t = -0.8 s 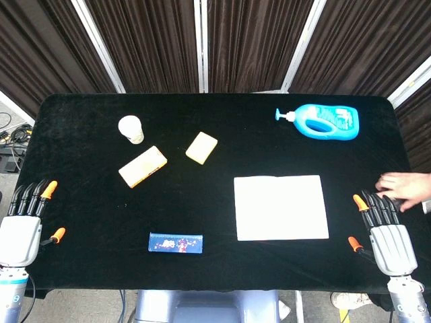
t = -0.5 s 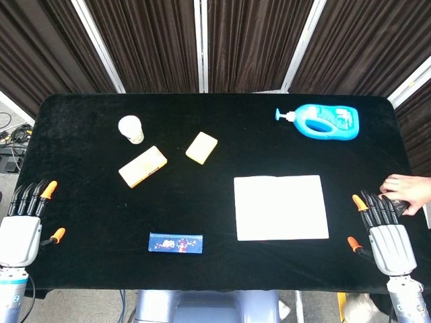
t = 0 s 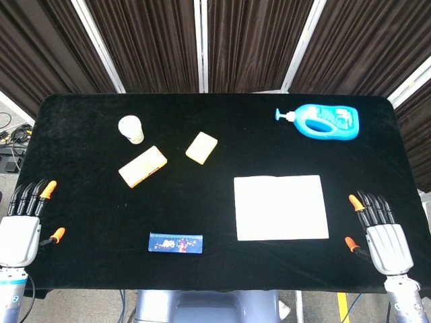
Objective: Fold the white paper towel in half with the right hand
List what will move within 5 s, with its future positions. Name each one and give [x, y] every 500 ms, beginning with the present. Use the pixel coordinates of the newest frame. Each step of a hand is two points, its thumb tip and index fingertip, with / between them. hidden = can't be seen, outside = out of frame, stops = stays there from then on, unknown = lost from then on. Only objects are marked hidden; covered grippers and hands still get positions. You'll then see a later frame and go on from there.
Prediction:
white paper notebook: [281, 208] [281, 208] [281, 208] [281, 208] [281, 208] [281, 207] [281, 199] [278, 197] [278, 195] [289, 188] [295, 183]
right robot hand: [347, 238]/[351, 196] [314, 244]/[313, 204] [284, 246]/[280, 206] [270, 244]/[267, 205] [267, 242]/[265, 203] [265, 239]/[264, 201] [266, 224]/[267, 192] [262, 219]/[264, 190] [260, 215]/[262, 192] [275, 209]/[277, 194] [285, 204]/[302, 178]

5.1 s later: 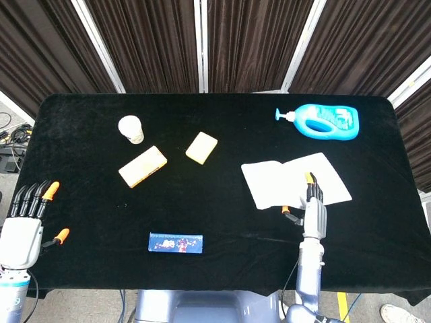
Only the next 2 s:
white paper notebook: [295, 183] [304, 180] [306, 193] [306, 199] [306, 199]
right robot hand: [286, 204]/[307, 174] [294, 198]/[317, 175] [309, 193]/[337, 172] [313, 194]/[341, 168] [325, 221]/[336, 182]

